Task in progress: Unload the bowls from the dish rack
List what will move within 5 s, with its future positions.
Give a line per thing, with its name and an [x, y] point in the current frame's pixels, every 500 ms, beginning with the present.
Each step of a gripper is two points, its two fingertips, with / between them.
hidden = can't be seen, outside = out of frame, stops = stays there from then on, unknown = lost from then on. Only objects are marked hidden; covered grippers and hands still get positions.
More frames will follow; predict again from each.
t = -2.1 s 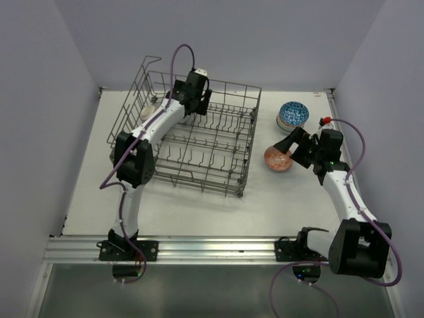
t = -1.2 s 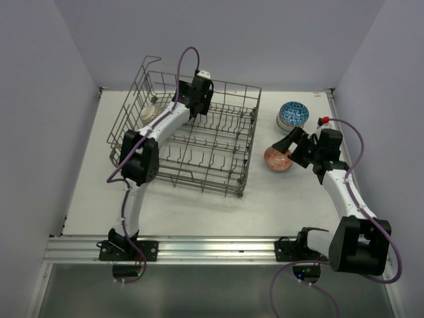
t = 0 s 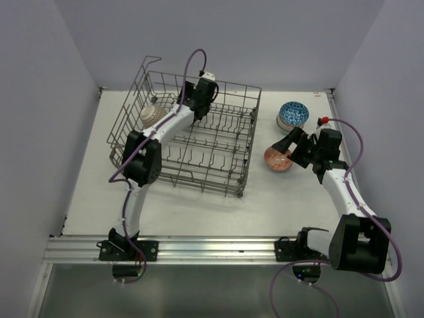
blue and white floral bowl: [178, 113] [178, 113] [178, 113] hidden hidden [175, 101] hidden [174, 126] [176, 126] [181, 127] [180, 123]
robot's left gripper: [180, 101]/[197, 107] [181, 101]/[195, 105] [180, 100]/[194, 105] [181, 99]/[181, 99] [178, 102]/[178, 102] [174, 87]/[174, 87] [171, 96]/[180, 99] [146, 124]/[164, 123] [153, 129]/[169, 126] [166, 126]/[168, 126] [166, 120]/[166, 120]

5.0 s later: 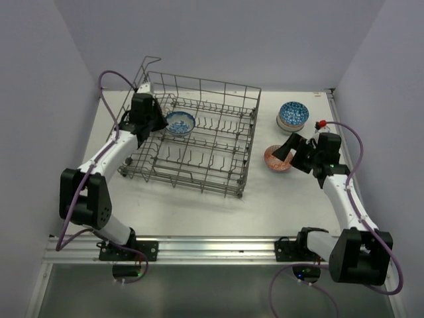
blue and white floral bowl: [180, 123] [185, 127] [193, 133] [199, 137] [204, 140] [245, 122] [281, 131] [280, 151] [278, 153] stops
robot's left gripper: [166, 120]/[166, 120] [165, 114]/[165, 114] [179, 123]/[179, 123] [189, 127]/[189, 127] [190, 128]/[194, 130] [164, 118]/[187, 122] [161, 122]/[185, 125] [163, 124]/[186, 128] [164, 125]/[187, 129] stops
robot's right gripper: [274, 153]/[290, 161] [284, 132]/[300, 139] [222, 130]/[240, 128] [210, 139]/[225, 138] [213, 140]/[214, 140] [245, 127]/[245, 127] [293, 143]/[294, 144] [291, 156]/[292, 156] [286, 156]/[290, 158] [281, 152]/[295, 157] [286, 153]/[299, 157]

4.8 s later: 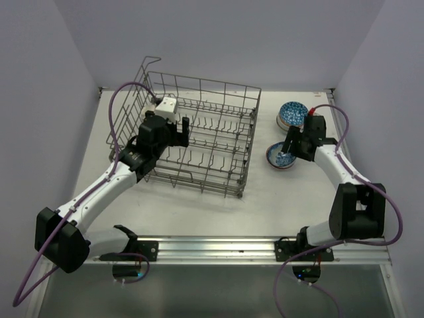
brown lattice-patterned bowl: [153, 116] [153, 116] [153, 116] [153, 116] hidden hidden [153, 116] [153, 116] hidden hidden [185, 108]
robot's left gripper: [166, 126]/[189, 130] [167, 125]/[189, 130] [168, 127]/[190, 132] [168, 127]/[191, 132] [163, 121]/[187, 126] [150, 107]/[172, 114] [149, 108]/[168, 118] [145, 109]/[164, 118] [147, 111]/[161, 118] [142, 99]/[159, 104] [164, 97]/[180, 98]
robot's right gripper: [283, 150]/[297, 155] [295, 153]/[297, 154] [295, 157]/[295, 157] [292, 157]/[296, 158] [282, 150]/[300, 157] [267, 148]/[283, 155] [260, 150]/[273, 157] [258, 150]/[271, 157] [258, 150]/[271, 157] [260, 148]/[274, 155] [267, 143]/[284, 149]

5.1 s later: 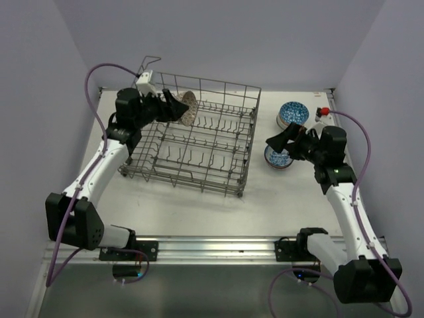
brown lattice-patterned bowl: [185, 108] [200, 119] [208, 130] [210, 134] [246, 120] [280, 134] [280, 150] [279, 152] stops
robot's left gripper: [174, 106]/[188, 107] [191, 117]/[197, 120] [200, 125]/[206, 129] [198, 131]/[205, 132] [166, 117]/[188, 123] [157, 119]/[181, 125] [157, 120]/[182, 126] [158, 120]/[182, 127] [158, 120]/[182, 127] [158, 120]/[182, 127] [150, 118]/[176, 124]
robot's right gripper: [267, 140]/[283, 145] [225, 130]/[243, 129] [209, 130]/[226, 129] [214, 135]/[215, 135] [243, 123]/[244, 123] [304, 138]/[304, 138] [291, 155]/[291, 155] [283, 153]/[294, 156] [288, 148]/[297, 151] [288, 143]/[308, 148] [268, 121]/[292, 120]

